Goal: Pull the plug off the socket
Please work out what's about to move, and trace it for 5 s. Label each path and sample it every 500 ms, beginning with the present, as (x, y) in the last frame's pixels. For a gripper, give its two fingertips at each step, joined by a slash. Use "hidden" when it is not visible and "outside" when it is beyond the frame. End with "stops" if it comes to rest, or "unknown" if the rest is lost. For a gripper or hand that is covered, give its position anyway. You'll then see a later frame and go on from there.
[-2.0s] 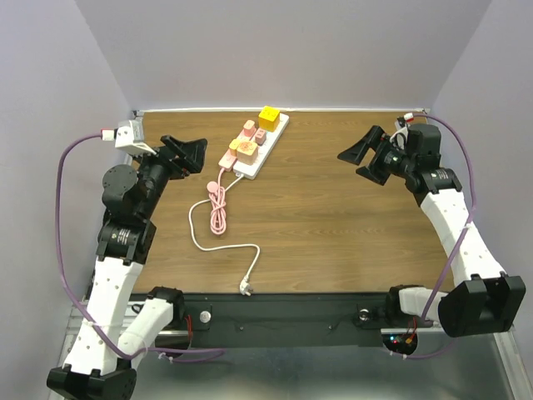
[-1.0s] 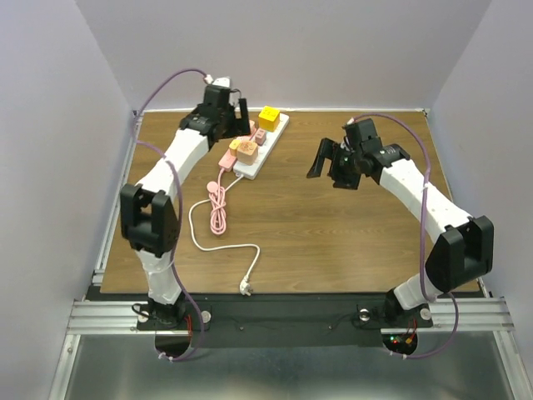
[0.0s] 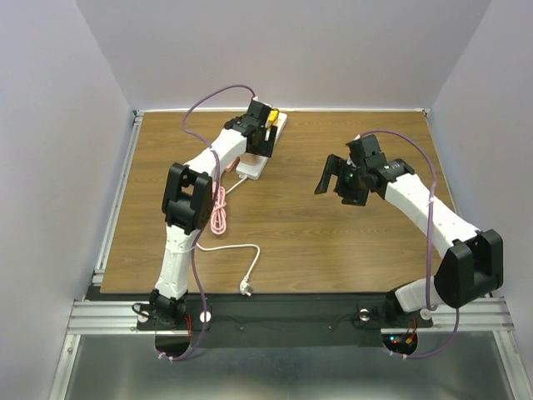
white power strip: (262, 146) (273, 155) (297, 191) (305, 207) (305, 208) (305, 208) (304, 208) (303, 211) (302, 218) (300, 220) (300, 215)
small pink plug: hidden hidden hidden hidden (305, 199) (305, 199) (304, 199) (304, 202) (302, 208) (302, 210) (299, 206)
beige cube plug: (252, 153) (259, 155) hidden hidden (290, 217) (290, 217) (289, 217) (288, 220) (285, 225) stops
yellow cube plug: (268, 118) hidden (319, 168) (317, 175) (316, 176) (316, 176) (315, 177) (315, 180) (315, 186) (314, 189) (310, 183)
robot's left gripper: (242, 148)/(265, 154) (252, 154)/(269, 159) (271, 191)/(288, 198) (283, 214)/(301, 221) (281, 191)/(307, 195) (292, 196)/(292, 196) (298, 201)/(298, 201) (298, 203)/(298, 203) (294, 208)/(294, 208) (292, 209)/(292, 209) (287, 205)/(287, 205)
robot's right gripper: (314, 192)/(339, 201) (314, 193)/(339, 202) (320, 190)/(345, 201) (328, 190)/(353, 204) (330, 191)/(355, 206) (329, 183)/(354, 198) (323, 180)/(347, 195) (317, 179)/(341, 193) (309, 175)/(332, 189) (305, 186)/(327, 200) (301, 168)/(325, 179)

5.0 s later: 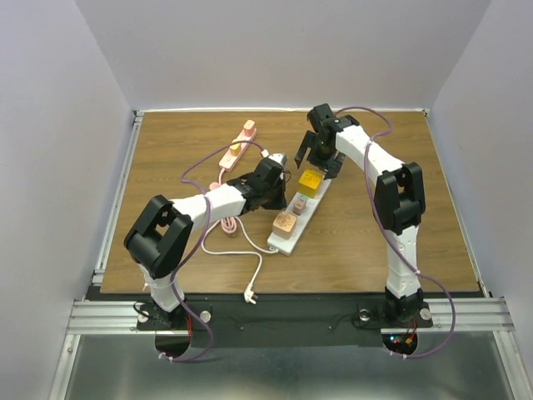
small pink plug: (299, 206) (299, 206) (299, 206) (298, 206) (298, 204) (310, 186) (369, 191) (418, 216) (431, 224) (438, 228) (438, 228)
robot's left gripper: (285, 203)/(285, 203) (263, 176)/(263, 176) (275, 193)/(275, 193) (287, 221)/(287, 221) (298, 221)/(298, 221) (302, 220)/(302, 220) (298, 215)/(298, 215) (295, 192)/(295, 192) (295, 193)/(295, 193) (300, 198)/(300, 198) (299, 199)/(299, 199)
robot's right gripper: (302, 167)/(326, 178) (312, 170)/(338, 183) (288, 200)/(312, 211) (297, 204)/(302, 207) (295, 203)/(302, 206) (297, 172)/(304, 176) (374, 188)/(381, 194) (419, 218)/(425, 222) (403, 193)/(425, 211) (348, 165)/(370, 183) (311, 161)/(332, 177)

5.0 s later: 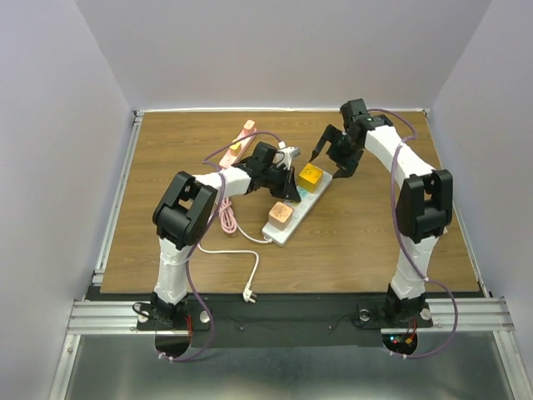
white power strip: (297, 208) (291, 206) (281, 199) (281, 200) (281, 201) (281, 201) (281, 200) (293, 197) (299, 195) stops
beige cube plug: (281, 216) (277, 216) (273, 213) (273, 214) (272, 215) (272, 215) (274, 214) (291, 211) (301, 206) (326, 198) (366, 203)
yellow cube plug: (310, 177) (301, 176) (284, 168) hidden hidden hidden (285, 168) (291, 166) (292, 165) (296, 166) (300, 166)
robot's left gripper: (299, 199)/(299, 199) (295, 199)/(295, 199) (291, 197)/(291, 197) (288, 198)/(288, 198) (289, 198)/(289, 198) (290, 197)/(290, 197) (288, 196)/(288, 196) (294, 199)/(294, 199) (302, 198)/(302, 198) (312, 206)/(312, 206) (307, 207)/(307, 207)
robot's right gripper: (311, 161)/(332, 177) (294, 163)/(309, 173) (279, 154)/(294, 166) (300, 149)/(323, 162) (265, 212)/(294, 212) (262, 211)/(291, 213) (265, 217)/(284, 218) (283, 216)/(302, 213) (293, 212)/(311, 209) (296, 177)/(316, 177) (386, 197)/(403, 206)

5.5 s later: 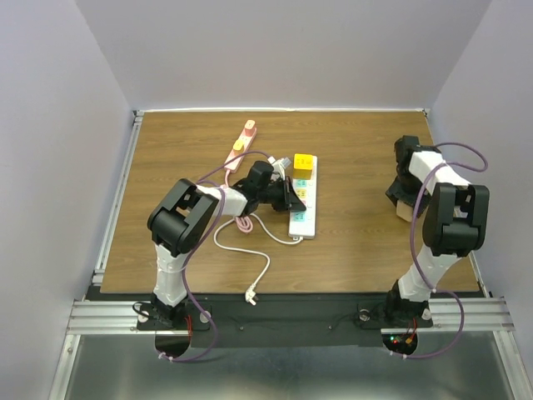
yellow cube plug: (303, 166) (303, 166) (303, 166) (302, 166) (301, 167) (301, 167) (305, 159) (306, 166) (306, 169) (308, 160) (314, 146)
robot's left gripper: (305, 208)/(305, 208) (303, 207)/(303, 207) (300, 206)/(300, 206) (301, 206)/(301, 206) (308, 200)/(308, 200) (309, 199)/(309, 199) (310, 195)/(310, 195) stops
robot's right gripper: (399, 205)/(420, 216) (353, 154)/(379, 166) (292, 148)/(318, 152) (290, 159)/(314, 161) (291, 163)/(308, 165) (293, 173)/(311, 175) (295, 165)/(313, 166) (294, 172)/(312, 174) (293, 176)/(310, 178) (294, 165)/(312, 169) (305, 145)/(324, 151)

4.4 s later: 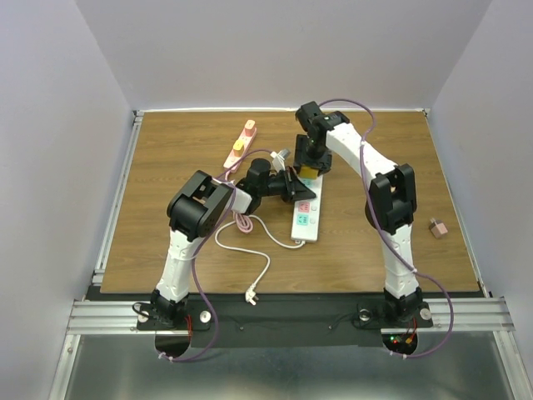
white power strip: (308, 199) (306, 200) (306, 200) (306, 200) (306, 200) (306, 200) (306, 200) (306, 200) (306, 200) (290, 172) (237, 124)
yellow cube plug: (309, 168) (304, 140) (342, 161) (381, 181) (393, 174) (395, 165) stops
robot's left gripper: (314, 195)/(314, 195) (311, 196)/(311, 196) (307, 195)/(307, 195) (303, 172)/(303, 172) (273, 167)/(273, 167) (240, 160)/(240, 160) (227, 163)/(227, 163) (227, 173)/(227, 173) (226, 174)/(226, 174) (217, 170)/(217, 170) (171, 154)/(171, 154)
robot's right gripper: (297, 172)/(315, 175) (295, 141)/(314, 147) (365, 174)/(382, 181) (378, 185)/(395, 189) (373, 166)/(399, 174) (314, 167)/(342, 172) (291, 192)/(317, 195) (293, 213)/(320, 214) (291, 217)/(318, 219) (287, 205)/(311, 207) (221, 148)/(239, 144)

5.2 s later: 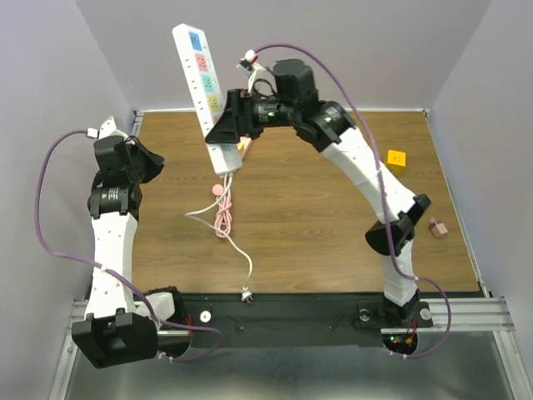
white power strip: (207, 100) (193, 166) (186, 183) (181, 187) (177, 190) (177, 190) (177, 190) (177, 190) (175, 186) (173, 183) (167, 179)
robot's left gripper: (161, 157)/(161, 157) (152, 159)/(152, 159) (156, 165)/(156, 165) (166, 161)/(166, 161) (215, 161)/(215, 161) (233, 222)/(255, 215) (240, 249)/(262, 239) (234, 249)/(257, 236) (244, 258)/(267, 248) (252, 217)/(252, 217) (140, 134)/(140, 134)
robot's right gripper: (205, 138)/(219, 134) (191, 193)/(207, 196) (179, 192)/(198, 198) (207, 175)/(229, 179) (251, 203)/(276, 201) (305, 172)/(333, 181) (315, 188)/(344, 198) (316, 189)/(345, 199) (316, 189)/(344, 199) (315, 190)/(344, 199) (308, 190)/(336, 197)

